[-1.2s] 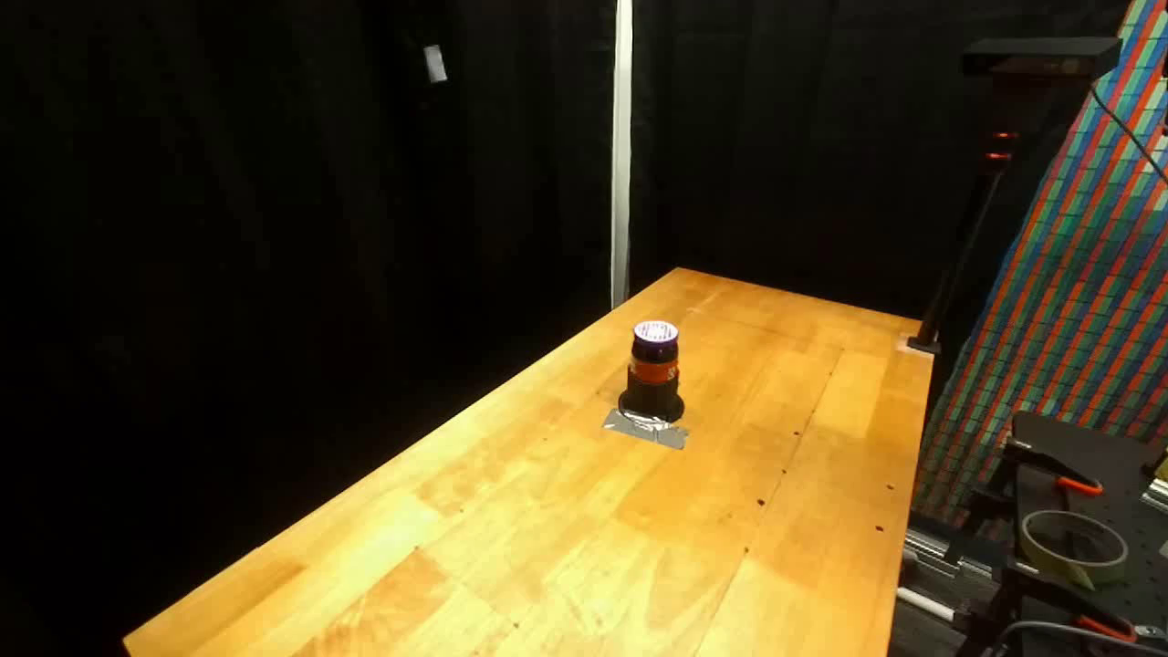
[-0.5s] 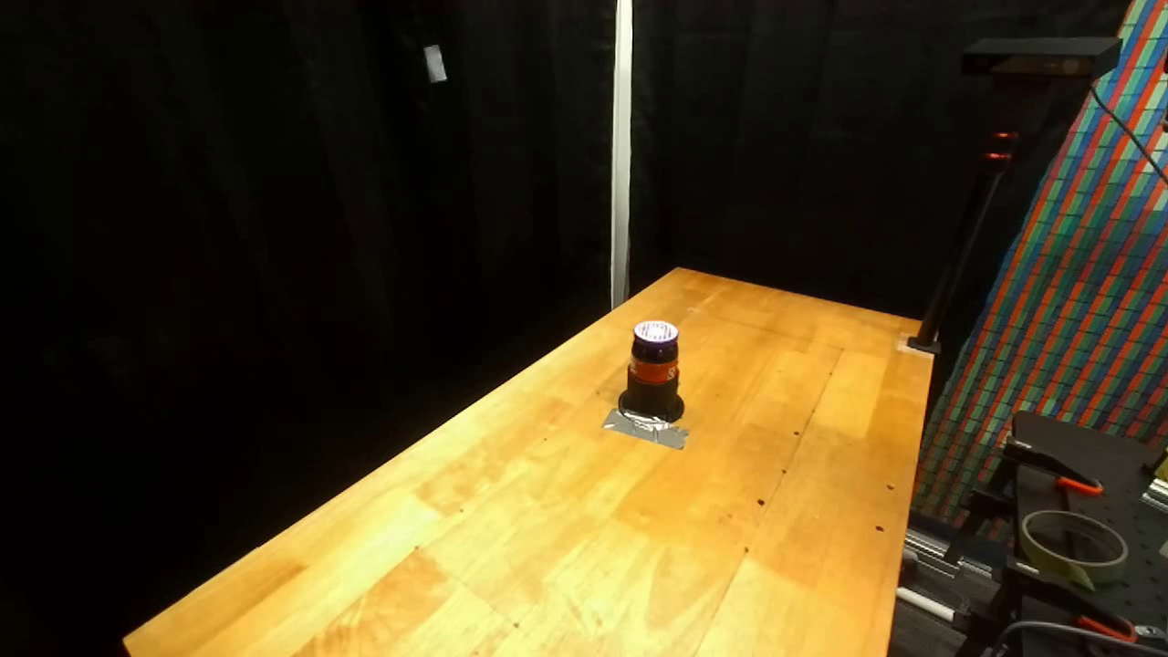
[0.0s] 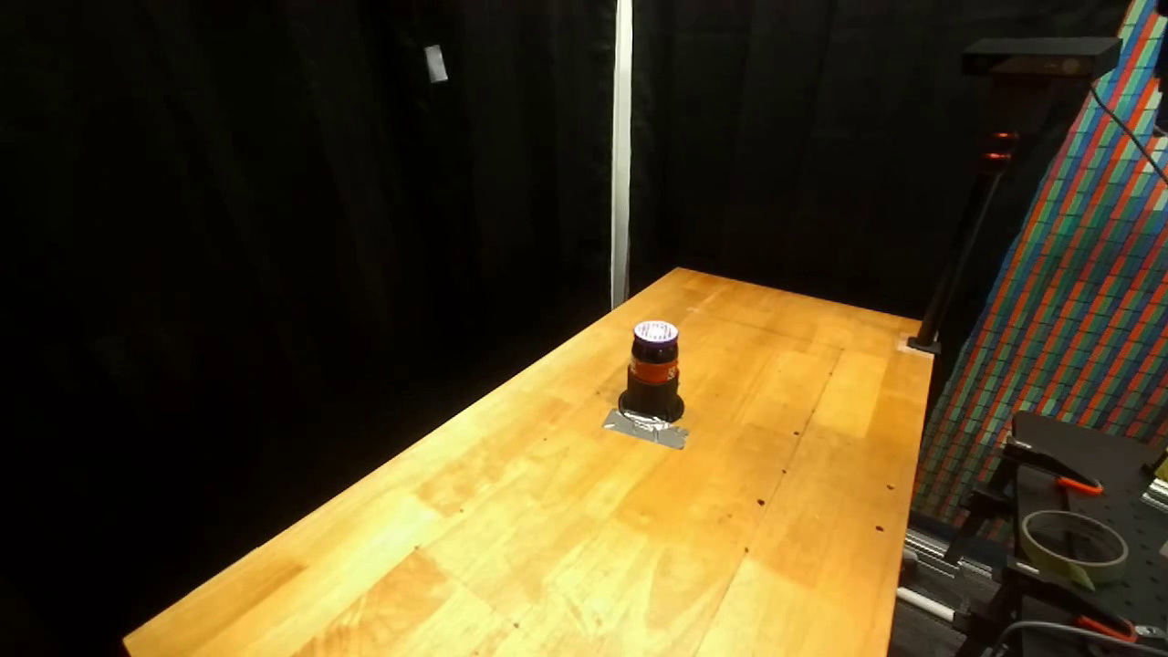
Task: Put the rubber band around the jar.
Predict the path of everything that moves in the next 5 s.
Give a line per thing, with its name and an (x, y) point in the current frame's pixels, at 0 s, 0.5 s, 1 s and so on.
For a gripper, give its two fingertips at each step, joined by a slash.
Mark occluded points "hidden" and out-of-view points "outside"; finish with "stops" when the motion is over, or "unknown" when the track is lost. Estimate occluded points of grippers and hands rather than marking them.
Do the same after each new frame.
thin yellow rubber band: hidden (925, 193) (799, 218) (708, 247) (673, 279) (656, 305) (652, 325) (652, 335) (650, 336) (653, 336) (664, 341)
gripper: (1166, 130)/outside (989, 172)/(976, 211) (792, 215)/(751, 242) (716, 236)/(675, 265) (686, 268)/(645, 295) (671, 292)/(631, 320) (671, 314)/(632, 344) (668, 326)/(630, 355) (668, 322)/(628, 350) (671, 324)/(629, 350) (685, 328)/(642, 352)

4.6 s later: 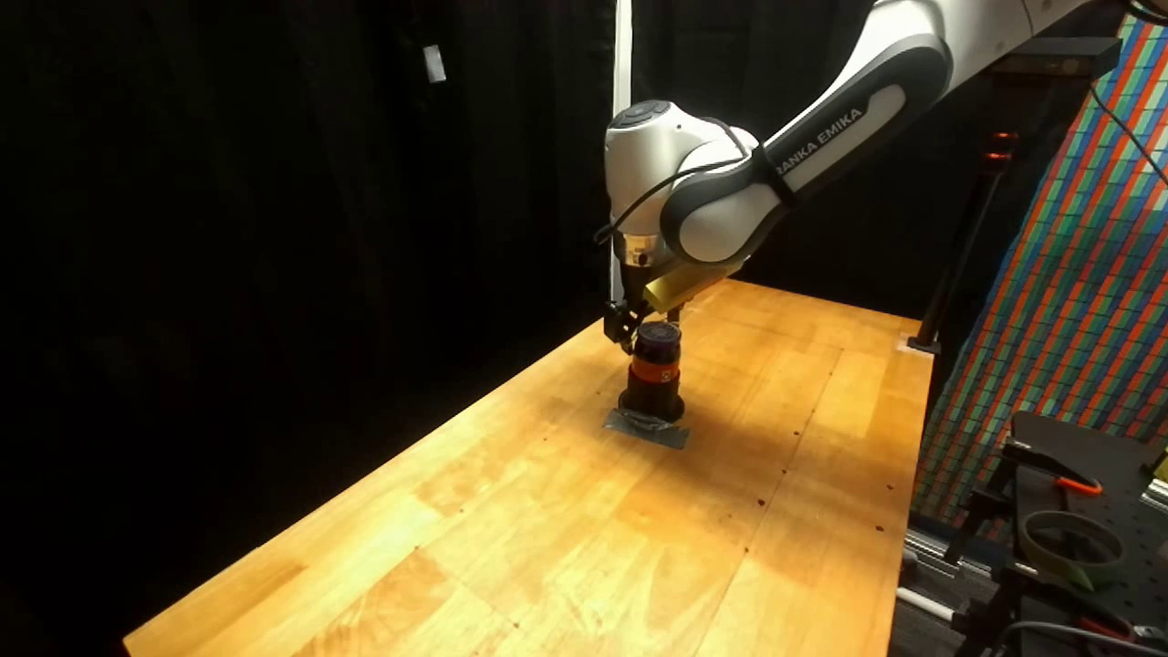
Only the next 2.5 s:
thin yellow rubber band: (653, 336) (667, 343) (679, 365) (657, 356) stops
gripper: (672, 324)/(630, 350) (693, 333)/(649, 358) (724, 361)/(684, 389) (712, 357)/(695, 368) (719, 365)/(718, 366) (711, 328)/(708, 330)

